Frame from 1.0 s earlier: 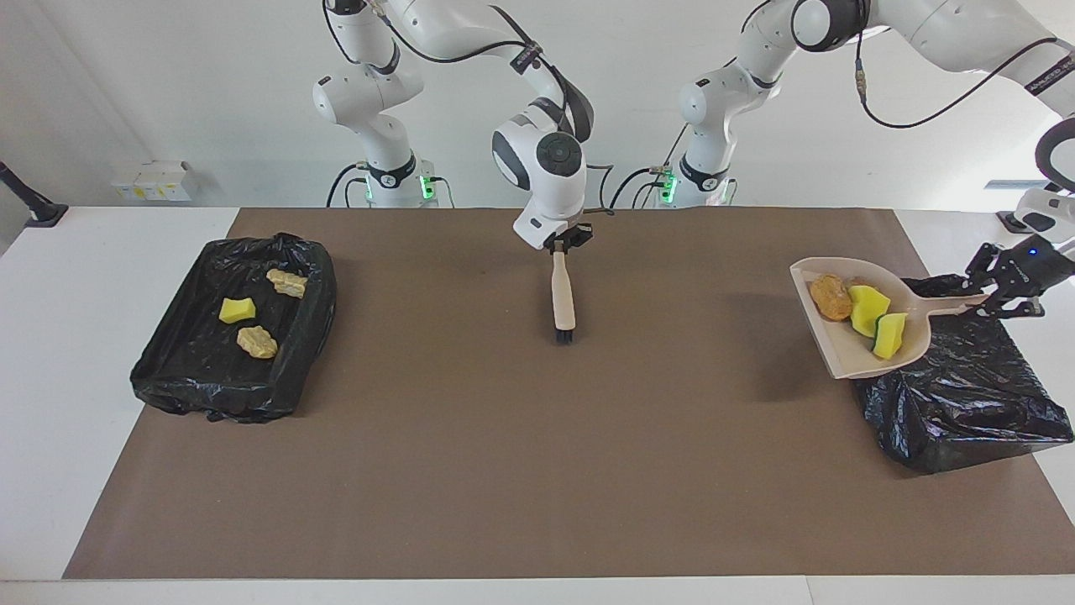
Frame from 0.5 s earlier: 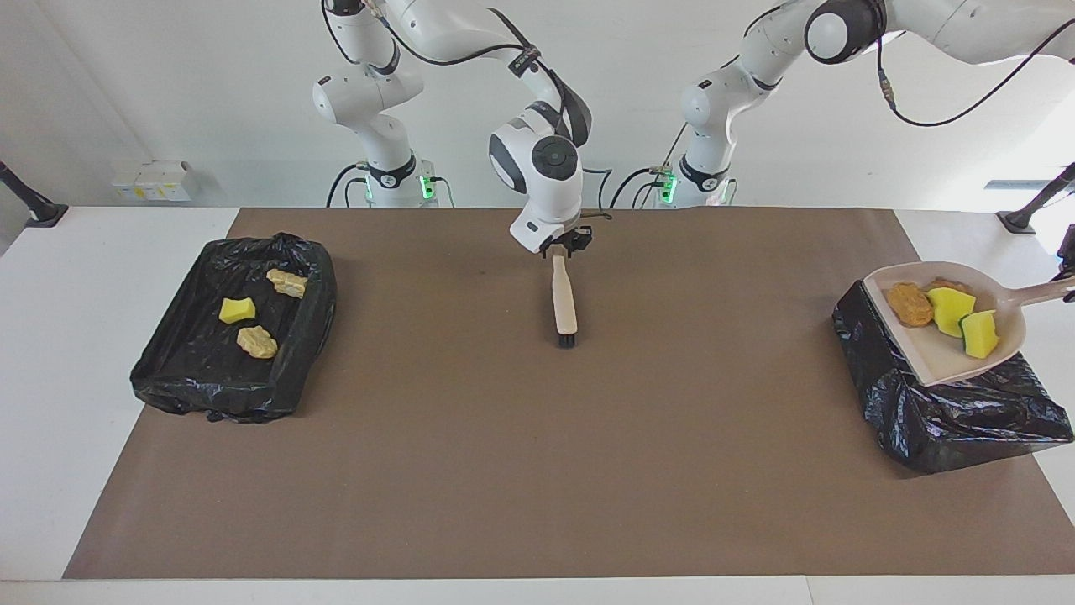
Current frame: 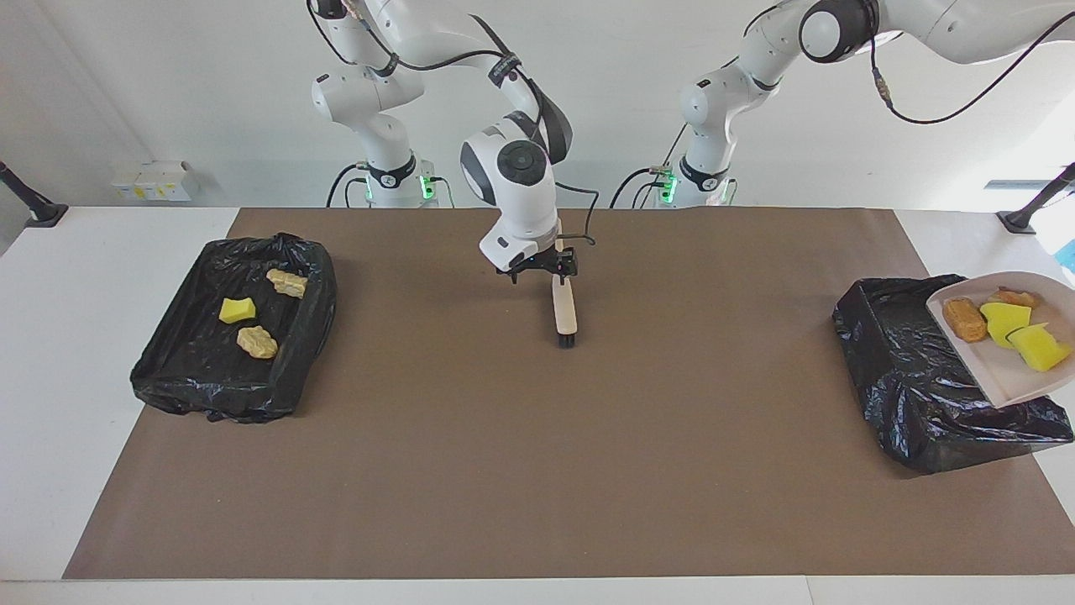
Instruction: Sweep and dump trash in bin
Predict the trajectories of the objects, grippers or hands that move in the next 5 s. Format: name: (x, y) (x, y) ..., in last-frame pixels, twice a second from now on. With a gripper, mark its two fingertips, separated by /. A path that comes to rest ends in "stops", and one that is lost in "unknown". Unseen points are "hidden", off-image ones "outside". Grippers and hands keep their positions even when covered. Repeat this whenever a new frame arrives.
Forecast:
beige dustpan: (1018, 334) (1041, 320) (1048, 302) (976, 318) (825, 335) (709, 357) (642, 388) (593, 411) (567, 423) stops
brown oval food piece: (964, 319) (912, 322) stops
yellow sponge piece: (1004, 321) (952, 338) stops
yellow sponge piece: (1040, 348) (981, 355) (971, 365) stops
orange-brown food scrap: (1013, 301) (959, 316) (959, 324) stops
robot's left gripper: outside outside outside outside (925, 272)/(937, 287) (772, 278)/(787, 289) (670, 294)/(686, 300) (606, 321)/(622, 325) (567, 333)/(585, 336) (616, 336)/(665, 349) (721, 356)/(773, 365)
robot's right gripper: (515, 282)/(559, 283) (431, 318)/(479, 327) (386, 308)/(437, 321) (326, 283)/(381, 297) (227, 203)/(286, 216) (218, 186)/(274, 196) (208, 189)/(265, 199) (211, 189)/(269, 199) (214, 190)/(271, 200) (237, 193)/(294, 201) (235, 193)/(292, 200)

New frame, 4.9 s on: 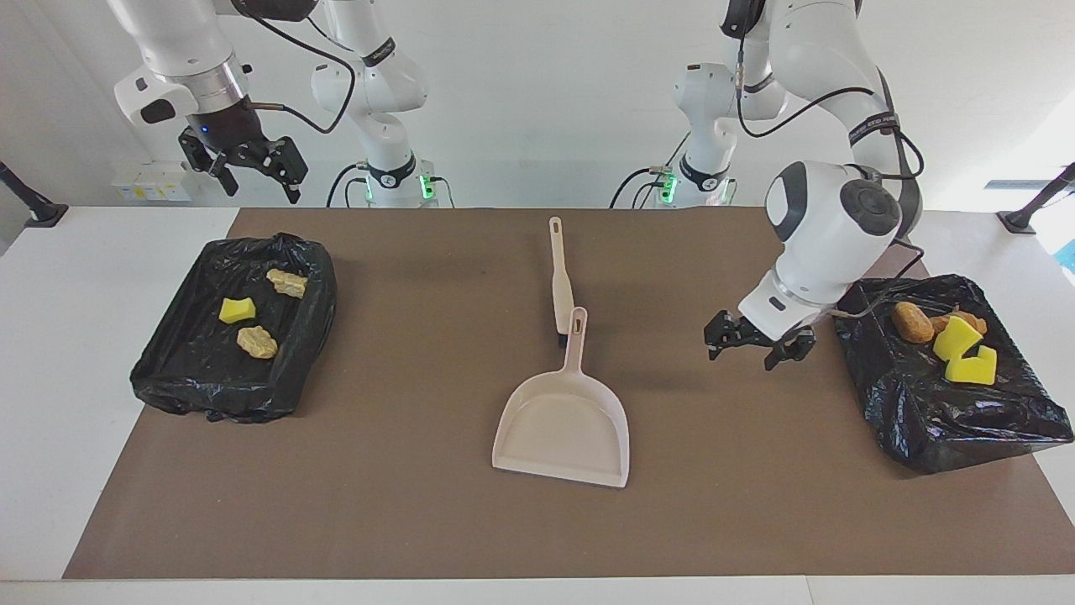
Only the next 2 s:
robot's left gripper: (713, 356)/(764, 365) (811, 309)/(868, 312) (853, 238)/(910, 238) (844, 216)/(899, 215) (841, 216)/(899, 216)

